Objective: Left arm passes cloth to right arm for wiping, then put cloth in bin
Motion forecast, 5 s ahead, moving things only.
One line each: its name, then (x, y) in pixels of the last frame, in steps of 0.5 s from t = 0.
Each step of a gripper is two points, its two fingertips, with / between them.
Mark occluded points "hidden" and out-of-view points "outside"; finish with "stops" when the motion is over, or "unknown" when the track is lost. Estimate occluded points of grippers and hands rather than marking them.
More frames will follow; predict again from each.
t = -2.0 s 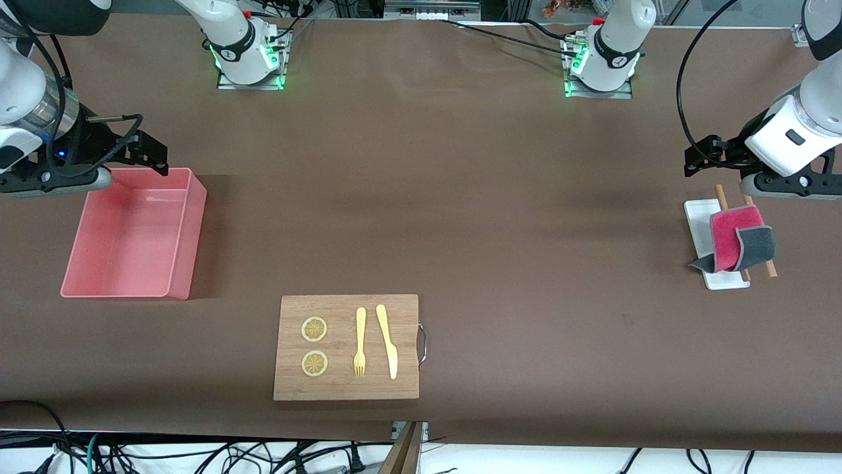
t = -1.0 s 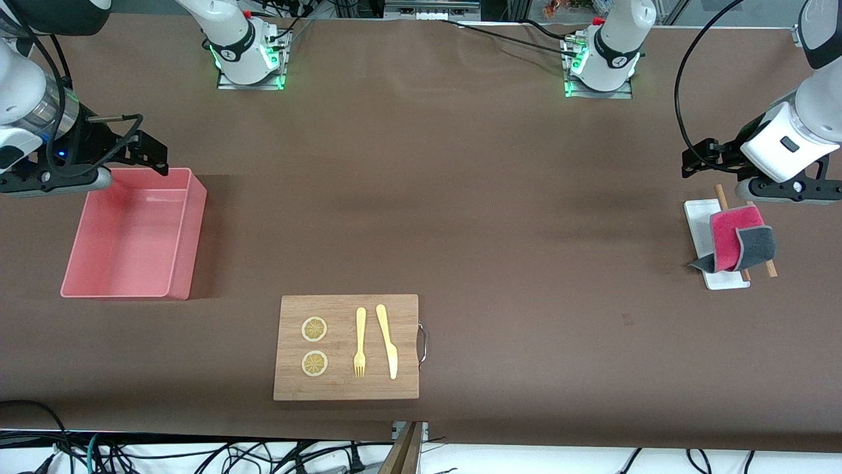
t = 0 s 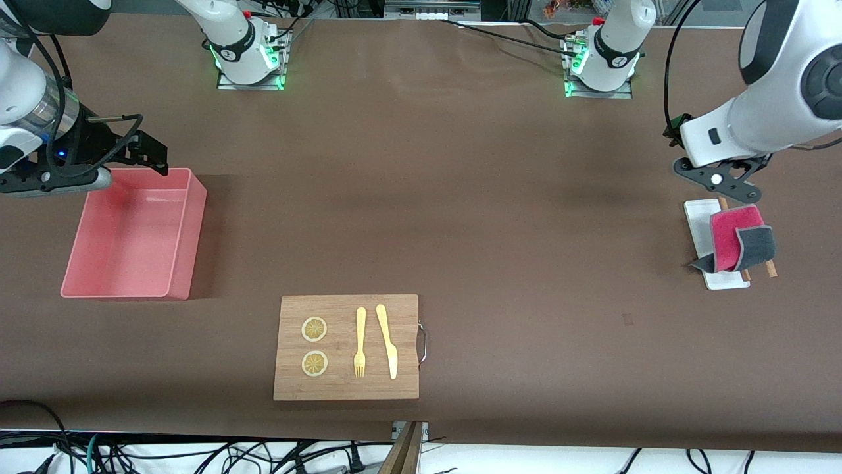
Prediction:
pink and grey cloth: (738, 241) (738, 241) (738, 241) (738, 241) (738, 241) (738, 241) (738, 243) (729, 242) (589, 208) (540, 190) (452, 176)
robot's left gripper: (675, 142)/(722, 162) (684, 167)/(706, 203) (698, 185)/(711, 220) (704, 188)/(716, 222) (704, 197)/(714, 230) (707, 212)/(710, 221) (712, 220)/(712, 220) (709, 208)/(709, 208) (634, 189)/(634, 189) (537, 155)/(537, 155) (471, 123)/(471, 124)
robot's right gripper: (111, 177)/(163, 171) (111, 177)/(163, 171) (110, 177)/(163, 172) (120, 177)/(172, 170) (119, 177)/(172, 171) (120, 177)/(172, 171) (120, 177)/(173, 170) (121, 177)/(173, 170) (121, 177)/(174, 170) (134, 177)/(186, 169) (176, 167)/(225, 154)

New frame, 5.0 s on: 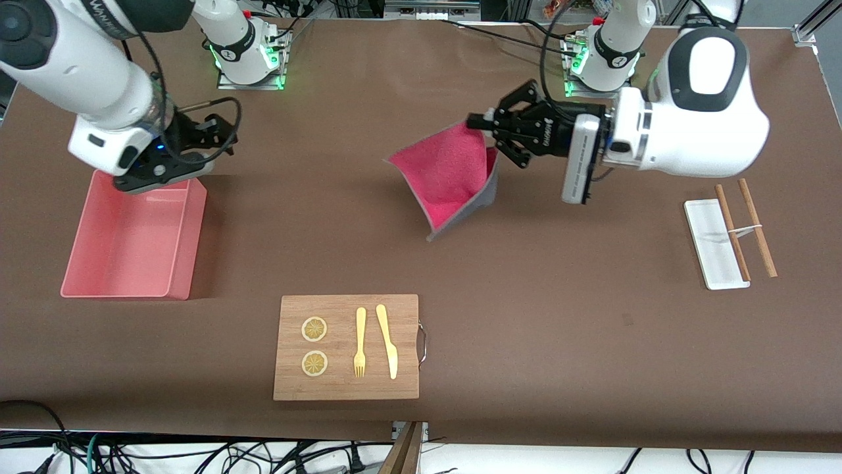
pink and grey cloth: (447, 175) (424, 176) (390, 177) (400, 176) (426, 180) (388, 164) (401, 170) (414, 176) (416, 181) (414, 186) (388, 194)
robot's left gripper: (466, 119)/(466, 120) (411, 121)/(411, 121) (411, 127)/(411, 127) (411, 129)/(411, 129) (402, 121)/(402, 122) (402, 122)/(402, 123) (402, 122)/(402, 123) (402, 122)/(402, 123) (402, 123)/(402, 123) (402, 123)/(402, 123) (408, 110)/(410, 143)
robot's right gripper: (179, 165)/(228, 151) (229, 155)/(256, 112) (282, 166)/(283, 114) (319, 207)/(314, 159) (350, 210)/(346, 163) (374, 208)/(371, 161) (383, 211)/(381, 165) (395, 212)/(394, 167) (405, 198)/(405, 185) (403, 195)/(403, 194) (395, 193)/(395, 192)

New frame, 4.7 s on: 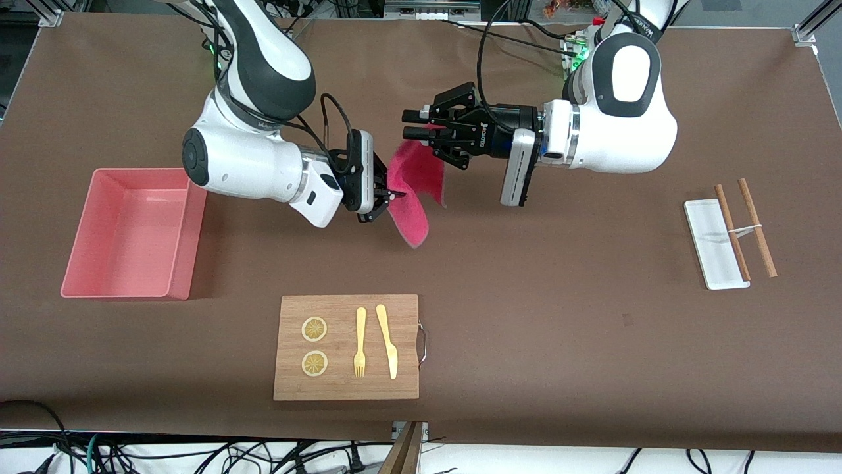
pink and grey cloth: (413, 188) (366, 199) (317, 209) (270, 222) (244, 242) (278, 245) (338, 233) (387, 225) (358, 234) (297, 242) (253, 249)
robot's left gripper: (402, 116)/(403, 129) (436, 130)/(446, 175) (508, 176)/(528, 217) (611, 191)/(641, 228) (683, 177)/(730, 192) (707, 167)/(755, 161) (709, 165)/(761, 163) (713, 173)/(766, 173) (723, 166)/(778, 170) stops
robot's right gripper: (401, 193)/(401, 192) (379, 193)/(379, 192) (299, 203)/(299, 202) (247, 216)/(248, 215) (223, 236)/(223, 235) (260, 242)/(260, 241) (330, 223)/(330, 223) (383, 204)/(383, 203) (331, 223)/(332, 222) (258, 237)/(258, 237) (210, 241)/(210, 240)

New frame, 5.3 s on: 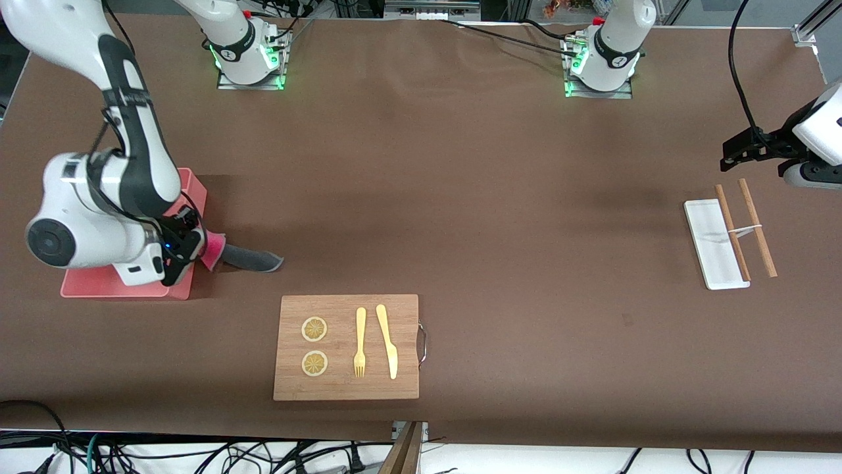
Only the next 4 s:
pink and grey cloth: (237, 254) (176, 220) (143, 211) (139, 209) (152, 210) (164, 211) stops
robot's left gripper: (724, 166)/(777, 171) (723, 166)/(777, 171) (724, 166)/(777, 171) (724, 167)/(777, 172) (719, 176)/(771, 181) (720, 177)/(773, 182) (716, 172)/(768, 177) (696, 170)/(747, 173) (687, 169)/(739, 172)
robot's right gripper: (196, 231)/(197, 230) (139, 194)/(139, 193) (93, 177)/(94, 176) (103, 182)/(104, 182) (119, 177)/(120, 177) (121, 180)/(134, 181) (90, 181)/(131, 187) (92, 159)/(142, 159) (99, 145)/(153, 143)

